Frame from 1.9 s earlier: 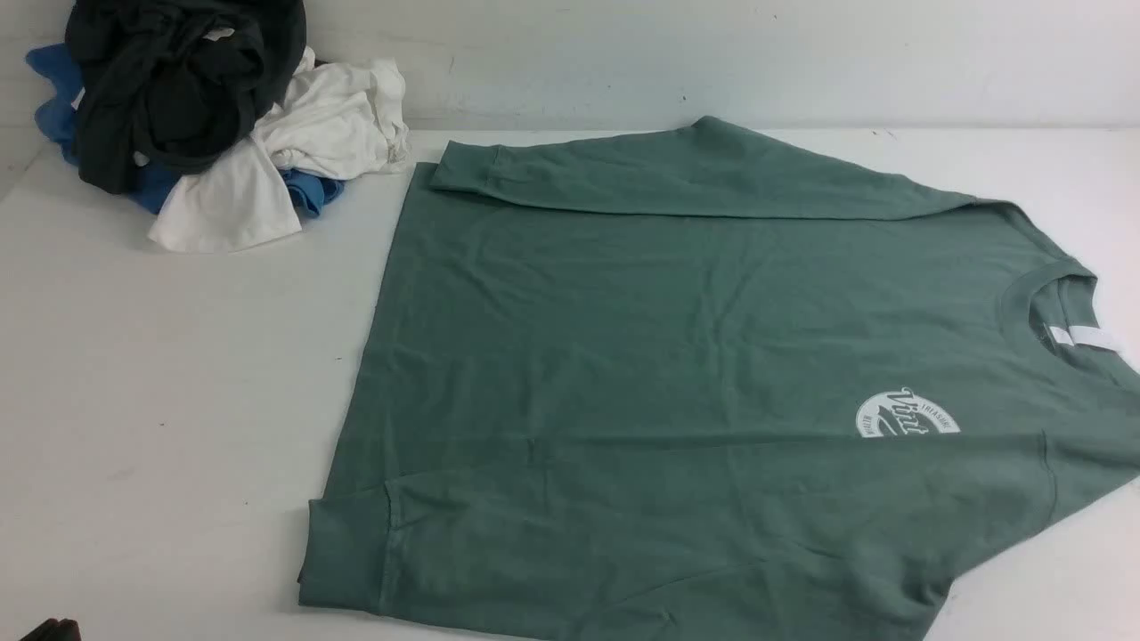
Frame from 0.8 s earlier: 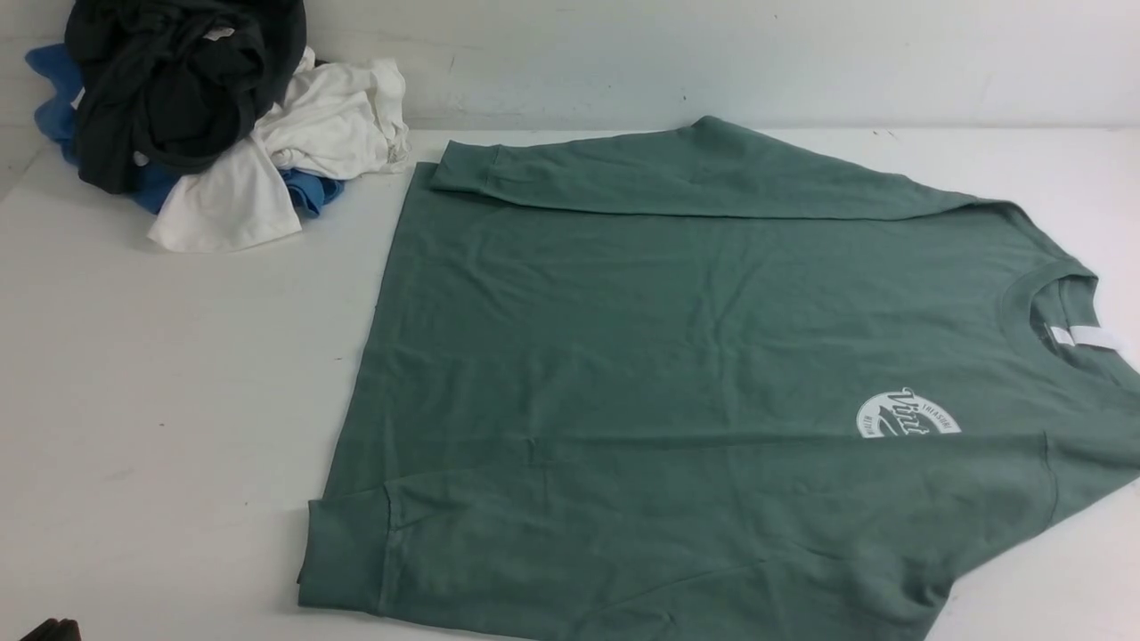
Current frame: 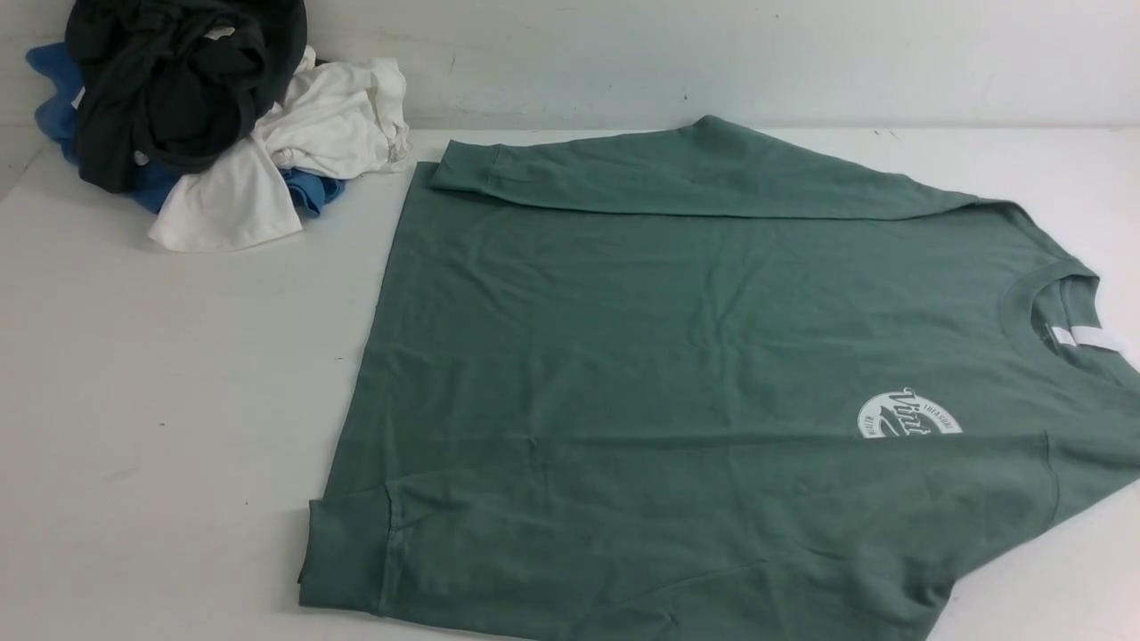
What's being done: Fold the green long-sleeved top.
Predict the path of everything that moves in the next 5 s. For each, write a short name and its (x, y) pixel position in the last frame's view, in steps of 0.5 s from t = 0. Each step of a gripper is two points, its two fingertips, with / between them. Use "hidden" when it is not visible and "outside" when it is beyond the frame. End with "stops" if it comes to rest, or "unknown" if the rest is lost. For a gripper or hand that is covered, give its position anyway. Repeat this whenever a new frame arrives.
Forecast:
green long-sleeved top: (707, 392) (707, 392) (707, 392) (707, 392) (709, 387) (706, 373) stops
robot's left gripper: outside outside (249, 490)/(265, 494) (303, 511)/(331, 519) (343, 496)/(343, 496) (352, 223)/(353, 223) (393, 249)/(393, 249) (377, 242)/(395, 251) (390, 314)/(423, 322) (411, 286)/(443, 294) (427, 209)/(459, 212)
robot's right gripper: outside outside (946, 441)/(947, 441) (870, 435)/(870, 435) (867, 436)/(867, 436) (867, 436)/(867, 435) (867, 436)/(867, 435) (867, 435)/(867, 435) (853, 373)/(853, 373) (778, 501)/(779, 500) (812, 501)/(813, 501)

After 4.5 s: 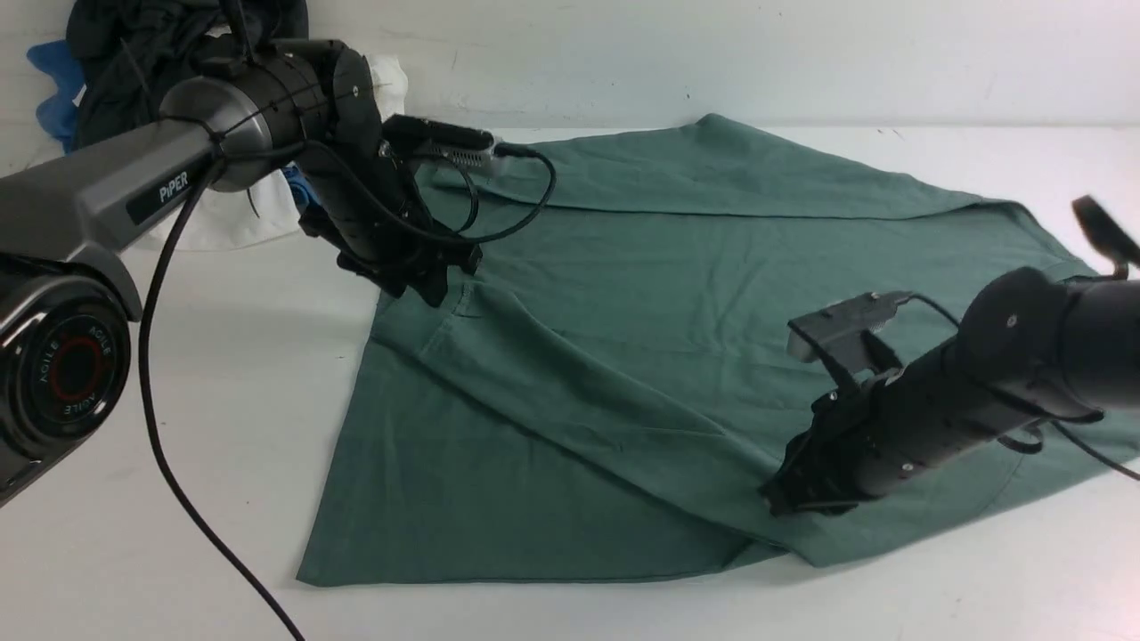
green long-sleeved top: (704, 365) (704, 369) (705, 372) (704, 413) (704, 413) (704, 417) (703, 421) (702, 426) (702, 426) (702, 426) (685, 419)
robot's left gripper: (411, 286)/(443, 294) (427, 209)/(459, 212) (422, 170)/(462, 166) (408, 198)/(452, 198) (431, 213)/(437, 213) (424, 116)/(424, 116) (429, 399)/(430, 399) (389, 371)/(399, 374) (401, 435)/(441, 458) outside (314, 597)/(315, 598)
robot's right gripper: (778, 501)/(779, 500) (812, 501)/(813, 501) (668, 502)/(669, 501) (648, 595)/(648, 594) (642, 547)/(643, 545) (762, 487)/(763, 485) (903, 393)/(905, 392) (898, 389)/(900, 388) (898, 410)/(900, 409) (895, 434)/(896, 433) (910, 461)/(911, 459)

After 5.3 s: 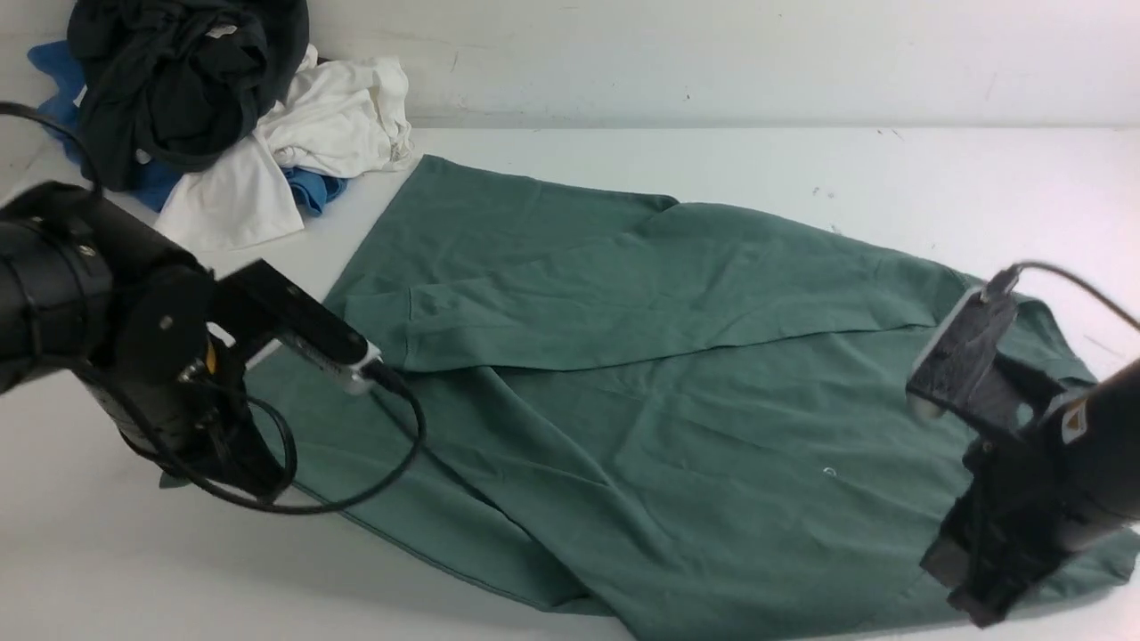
green long-sleeved top: (668, 413) (659, 410) (634, 378) (638, 351) (648, 345) (653, 344) stops
robot's left gripper: (213, 459)/(214, 460) (208, 464)/(209, 465) (159, 358)/(161, 359) (272, 165)/(274, 165) (273, 186)/(328, 199) (466, 251)/(478, 255) (525, 310)/(525, 310) (464, 253)/(464, 253) (382, 202)/(382, 202) (395, 396)/(395, 396) (366, 329)/(366, 329)
robot's right gripper: (936, 560)/(953, 530) (959, 634)/(973, 573) (1030, 528)/(1031, 527) (955, 253)/(956, 251) (919, 228)/(956, 207) (727, 331)/(727, 331) (760, 200)/(761, 200) (828, 324)/(829, 324) (889, 258)/(890, 258) (925, 371)/(926, 371) (980, 358)/(982, 358)

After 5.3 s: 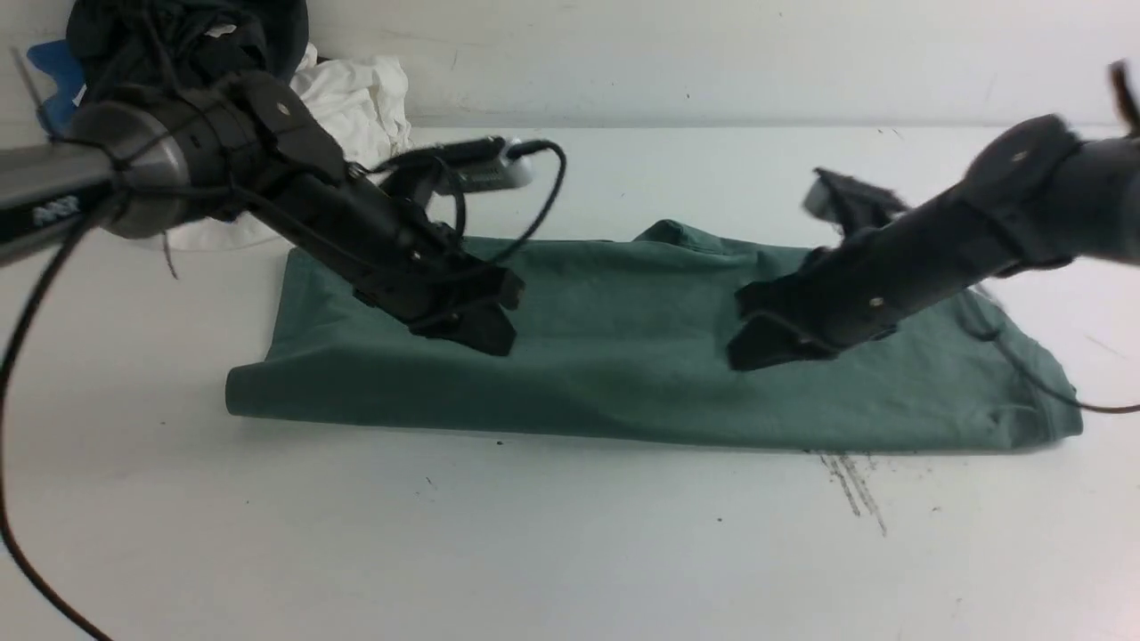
green long-sleeved top: (657, 344) (667, 343) (680, 342) (689, 342) (689, 342) (688, 341) (686, 340) (668, 342) (634, 345) (610, 347) (609, 345)
robot's left gripper: (520, 352)/(520, 352) (524, 395)/(524, 395) (368, 384)/(368, 384) (433, 349)/(433, 349) (390, 277)/(390, 277) (250, 179)/(250, 179) (147, 443)/(147, 443) (156, 409)/(156, 410) (170, 392)/(170, 392) (178, 430)/(178, 430) (184, 418)/(184, 418)
robot's right gripper: (720, 362)/(721, 362) (639, 408)/(640, 408) (664, 425)/(665, 425) (746, 403)/(748, 403) (1015, 383)/(1036, 383) (1049, 420)/(1138, 428) (1036, 416)/(1087, 425) outside (712, 128)/(718, 128) (441, 349)/(462, 342) (397, 289)/(427, 276)

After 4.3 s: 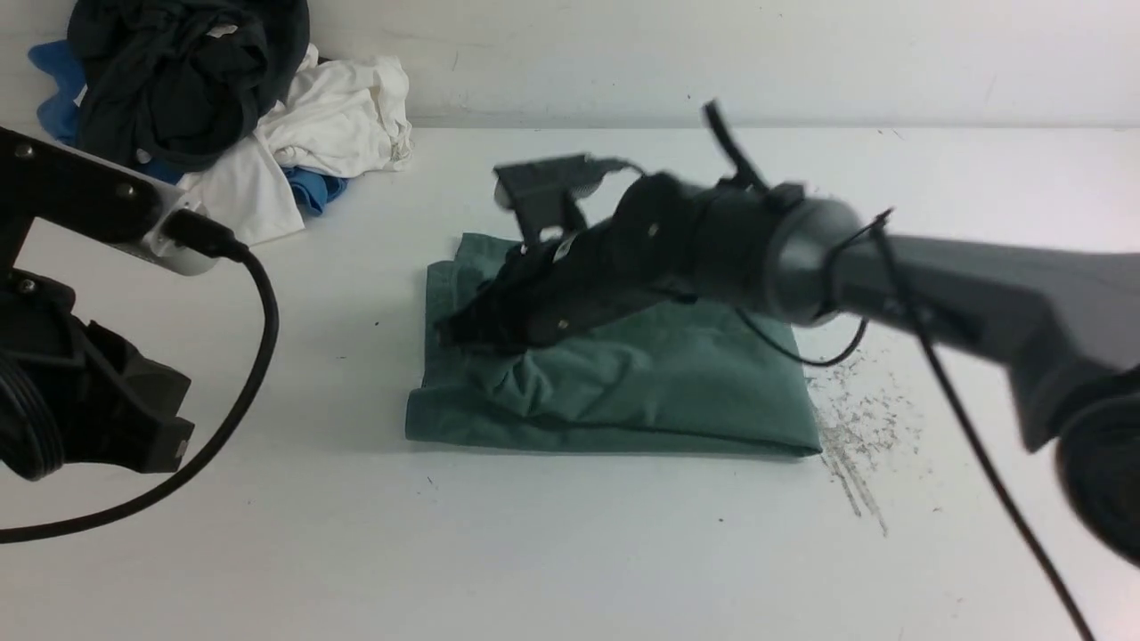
robot's left gripper: (171, 395)/(171, 395) (183, 419)/(183, 419) (184, 409)/(185, 409) (100, 353)/(100, 353) (21, 345)/(21, 345) (14, 324)/(14, 324) outside outside stops
robot's right gripper: (467, 329)/(474, 327) (377, 252)/(423, 233) (411, 387)/(412, 387) (618, 195)/(618, 195) (706, 268)/(706, 268) (476, 366)/(476, 366) (571, 186)/(571, 186) (1008, 107)/(1008, 107) (1046, 510)/(1046, 510) (1031, 621)/(1031, 621) outside

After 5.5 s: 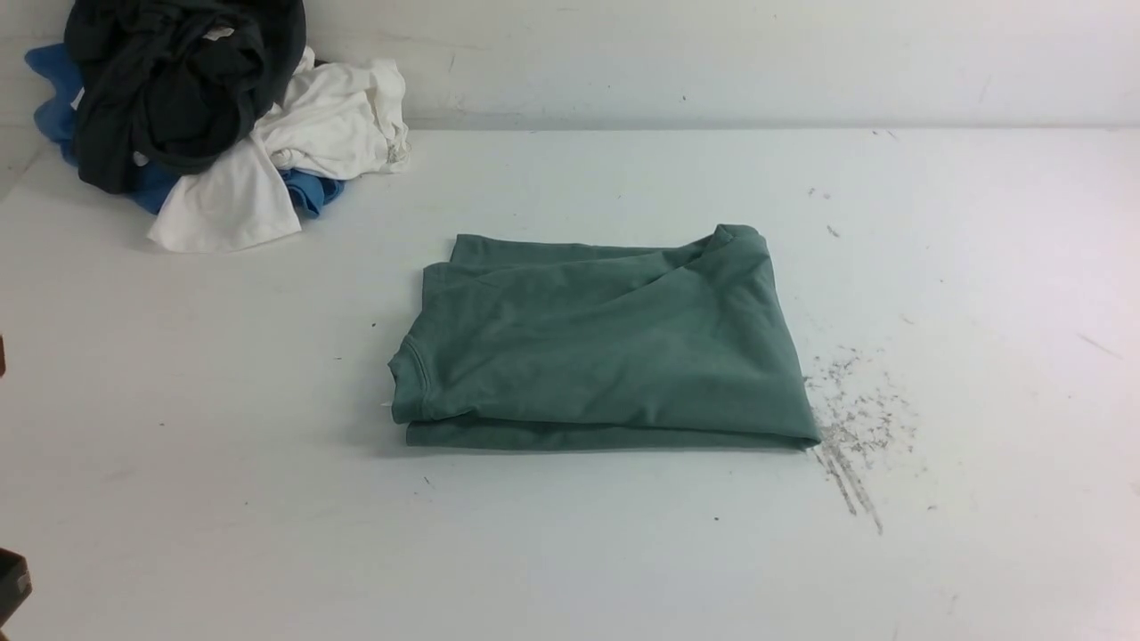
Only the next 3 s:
robot's left gripper: outside outside outside (35, 574)/(35, 574) outside stops

